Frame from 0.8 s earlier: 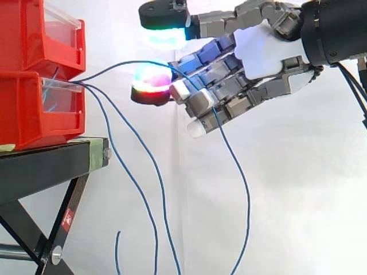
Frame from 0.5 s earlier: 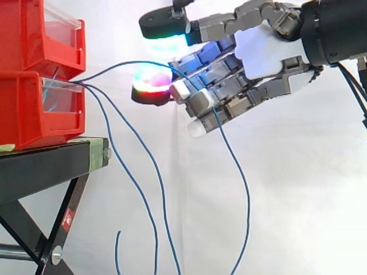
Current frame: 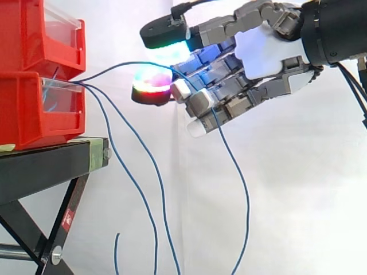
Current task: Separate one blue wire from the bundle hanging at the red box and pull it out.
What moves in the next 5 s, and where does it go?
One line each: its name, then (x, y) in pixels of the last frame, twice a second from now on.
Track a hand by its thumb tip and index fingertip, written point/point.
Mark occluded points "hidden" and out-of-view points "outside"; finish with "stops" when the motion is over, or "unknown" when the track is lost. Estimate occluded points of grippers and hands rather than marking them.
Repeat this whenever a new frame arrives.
blue wire: (219, 125) (219, 123) (219, 122) (219, 120) (219, 118) (220, 116) (218, 117) (215, 118) (213, 118) (212, 123) (210, 137)
five-fingered robot hand: (155, 53)/(146, 78) (150, 29)/(144, 75) (149, 36)/(142, 73) (148, 41)/(140, 70) (148, 39)/(138, 65) (147, 36)/(136, 60) (149, 37)/(136, 59) (150, 39)/(135, 60) (150, 39)/(135, 60) (161, 64)/(149, 85) (185, 114)/(178, 138)

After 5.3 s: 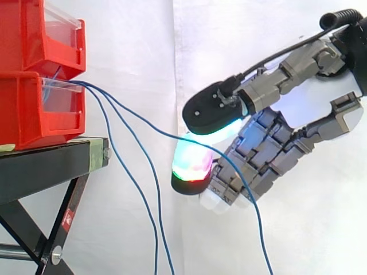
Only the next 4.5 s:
blue wire: (209, 147) (204, 154) (195, 139) (189, 128) (189, 126) stops
five-fingered robot hand: (196, 134)/(189, 162) (194, 141)/(187, 169) (173, 114)/(163, 142) (158, 92)/(145, 119) (155, 88)/(143, 115) (153, 84)/(141, 112) stops

